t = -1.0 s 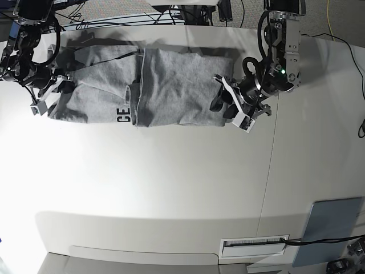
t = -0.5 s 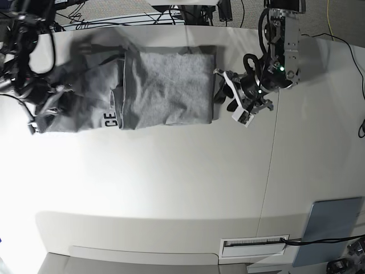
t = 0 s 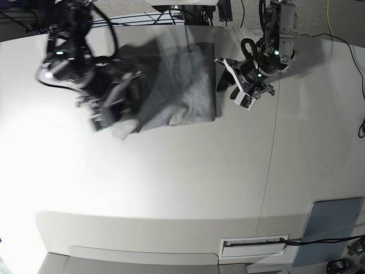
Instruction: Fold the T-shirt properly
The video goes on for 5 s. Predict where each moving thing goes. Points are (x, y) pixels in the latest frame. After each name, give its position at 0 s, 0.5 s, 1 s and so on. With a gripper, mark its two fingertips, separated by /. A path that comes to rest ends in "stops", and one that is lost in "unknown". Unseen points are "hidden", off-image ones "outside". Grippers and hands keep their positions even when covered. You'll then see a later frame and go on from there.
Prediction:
grey T-shirt with black lettering: (168, 91) (176, 92) (176, 93) (176, 93) (176, 93) (178, 92) (179, 92) stops
robot's left gripper: (230, 98)/(218, 92) (228, 96)/(216, 90) (228, 96)/(216, 90) (238, 94)/(226, 88) (219, 91)/(209, 83) (188, 74)/(177, 65) (222, 77)/(221, 76) (240, 59)/(225, 51) (230, 106)/(214, 97) (214, 104)/(198, 97) (213, 116)/(212, 115)
robot's right gripper: (142, 103)/(140, 103) (205, 93)/(203, 94) (223, 86)/(213, 95) (225, 92)/(211, 105) (123, 123)/(106, 129) (76, 105)/(60, 107) stops

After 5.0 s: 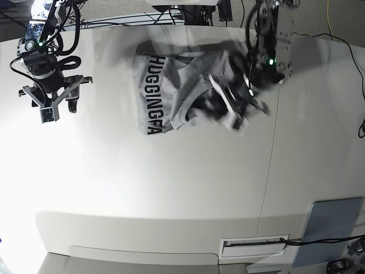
grey T-shirt with black lettering: (181, 91) (191, 93) (191, 93) (191, 93) (195, 107) (202, 116) (209, 119) (211, 119) (218, 119) stops
robot's left gripper: (213, 116)/(212, 115) (249, 134)/(240, 129) (221, 109)/(221, 108) (189, 54)/(189, 53) (205, 69)/(204, 68) (244, 115)/(243, 115) (254, 119)/(254, 119) (258, 130)/(258, 129) (252, 151)/(252, 151) (274, 135)/(273, 135) (308, 59)/(308, 59)
robot's right gripper: (77, 105)/(61, 107) (77, 104)/(61, 107) (84, 115)/(77, 117) (134, 131)/(134, 131) (144, 125)/(144, 125) (149, 86)/(149, 86) (124, 114)/(124, 114) (145, 117)/(145, 118) (182, 86)/(182, 86) (135, 96)/(135, 96) (103, 30)/(103, 30)

